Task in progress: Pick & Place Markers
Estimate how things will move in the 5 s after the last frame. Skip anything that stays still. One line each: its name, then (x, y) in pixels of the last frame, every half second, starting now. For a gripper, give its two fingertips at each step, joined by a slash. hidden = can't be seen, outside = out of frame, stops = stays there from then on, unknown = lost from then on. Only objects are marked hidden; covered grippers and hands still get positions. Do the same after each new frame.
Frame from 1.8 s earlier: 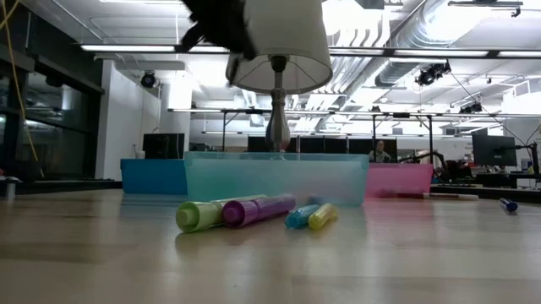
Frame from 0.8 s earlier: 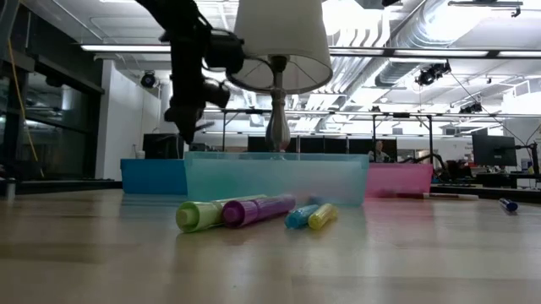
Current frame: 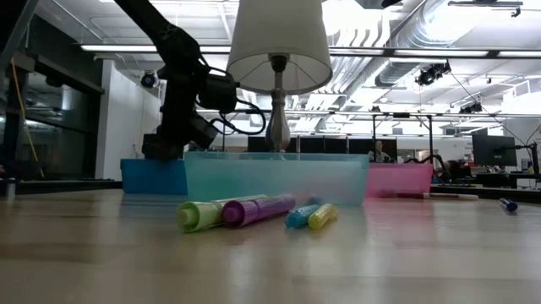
green marker: (220, 212) (220, 212) (220, 212) (220, 212) (220, 212) (220, 212) (220, 212) (220, 212) (220, 212) (211, 211) (203, 210)
purple marker: (258, 210) (258, 210) (258, 210) (258, 210) (258, 210) (258, 210) (258, 210) (258, 210) (258, 210) (271, 212) (283, 214)
robot's left gripper: (173, 166)/(169, 171) (172, 159)/(166, 167) (159, 149)/(152, 158) (141, 135)/(134, 146) (119, 155)/(117, 153) (169, 136)/(197, 111) (190, 159)/(227, 146) (206, 196)/(245, 192) (203, 197)/(240, 195) (195, 220)/(232, 222) (170, 247)/(203, 257)
robot's right gripper: outside/(382, 8) outside/(383, 8) outside/(383, 9) (387, 6)/(394, 16) (391, 1)/(396, 10) outside/(399, 3) (416, 48)/(419, 55) (426, 49)/(428, 58) (433, 41)/(435, 52) (436, 38)/(437, 49) (437, 38)/(438, 50)

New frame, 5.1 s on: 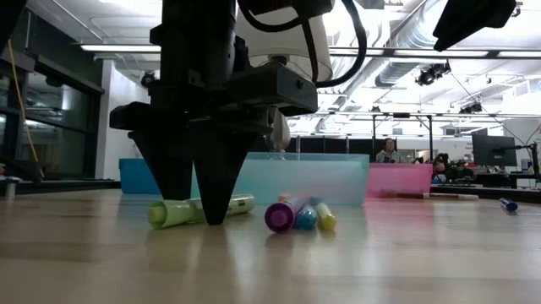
green marker: (201, 210) (206, 210) (215, 201) (259, 133) (326, 26) hidden hidden hidden hidden (417, 15) (403, 37)
robot's left gripper: (170, 248)/(201, 257) (179, 252)/(190, 256) (200, 222)/(208, 224) (241, 163)/(249, 163) (333, 29)/(340, 24) outside outside outside outside outside (298, 42)/(312, 35)
robot's right gripper: (437, 38)/(438, 50) (438, 38)/(439, 50) (460, 32)/(458, 44) (463, 17)/(459, 32) outside/(438, 11) outside outside outside outside outside (414, 27)/(414, 31)

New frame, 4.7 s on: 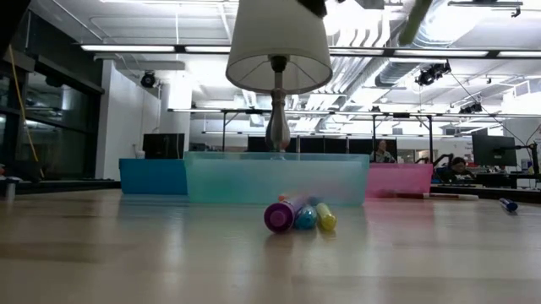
green marker: (417, 15) (394, 51) (371, 87) (356, 117) (351, 139) (348, 154) hidden hidden hidden hidden hidden
robot's left gripper: (325, 16)/(343, 1) (279, 67)/(290, 66) (246, 98)/(255, 98) (204, 98)/(211, 90) (193, 110)/(197, 102) (193, 109)/(197, 102) (193, 110)/(196, 102) (193, 110)/(196, 102) (194, 109)/(199, 99) (225, 98)/(238, 77) (245, 121)/(270, 107)
robot's right gripper: outside (404, 46)/(404, 48) (376, 74)/(377, 73) (353, 120)/(352, 118) (355, 156)/(353, 154) (355, 167)/(352, 165) (365, 166)/(356, 156) (365, 161)/(357, 149) (388, 144)/(385, 132) (403, 98)/(412, 97) (415, 61)/(422, 68)

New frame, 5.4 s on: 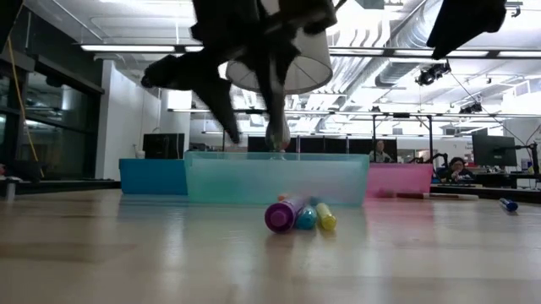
purple marker: (286, 215) (286, 215) (286, 215) (285, 215) (281, 215) (275, 215) (253, 214) (235, 213) (238, 213) (261, 173) (310, 78)
robot's left gripper: (246, 142)/(282, 130) (251, 164)/(295, 149) (259, 165)/(300, 151) (269, 167)/(305, 156) (269, 199)/(307, 190) (266, 211)/(304, 204) (243, 219)/(288, 212) (223, 236)/(271, 232) (227, 236)/(248, 235) (237, 225)/(249, 225) (300, 132)/(311, 130)
robot's right gripper: (430, 49)/(435, 59) (445, 35)/(447, 48) (454, 30)/(454, 45) (456, 40)/(456, 53) (450, 38)/(452, 51) (450, 38)/(452, 51) (450, 38)/(451, 51) (448, 38)/(450, 50) (451, 36)/(453, 50) (450, 27)/(448, 44) outside/(416, 13)

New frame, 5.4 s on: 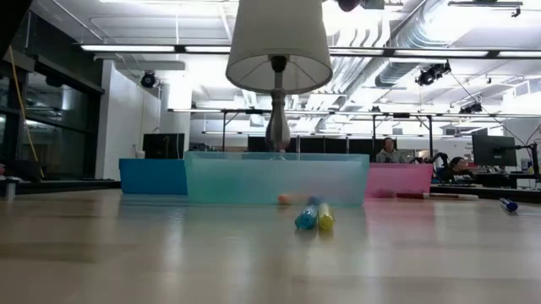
purple marker: (349, 2) hidden hidden hidden (411, 2) (428, 38) (414, 108) (393, 138) (378, 147) (365, 155) hidden
robot's left gripper: (354, 11)/(364, 5) outside outside outside outside outside outside (287, 37)/(295, 35) (280, 66)/(288, 69) (272, 79)/(278, 81) (271, 80)/(277, 82)
robot's right gripper: outside outside outside outside outside (432, 5)/(429, 7) (400, 93)/(397, 89) (391, 146)/(386, 141) (373, 150)/(367, 146) (359, 163)/(354, 159) (348, 167)/(339, 159)

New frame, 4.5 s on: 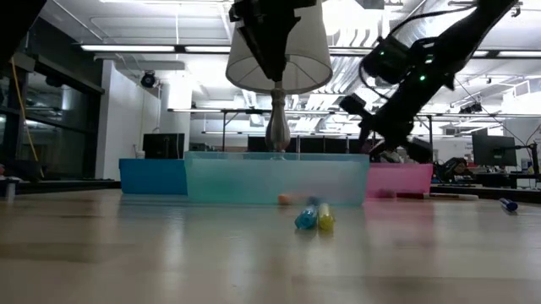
robot's left gripper: (272, 79)/(278, 81) (271, 80)/(277, 82) (272, 74)/(279, 75) (271, 72)/(279, 73) (277, 71)/(284, 72) stops
robot's right gripper: (359, 163)/(354, 159) (348, 167)/(339, 159) (353, 150)/(346, 139) (397, 125)/(397, 115) (444, 136)/(447, 133) (451, 153)/(461, 153) (457, 176)/(463, 174) (467, 190)/(471, 186) (464, 190)/(470, 186) (447, 192)/(455, 189) (448, 200)/(458, 198)

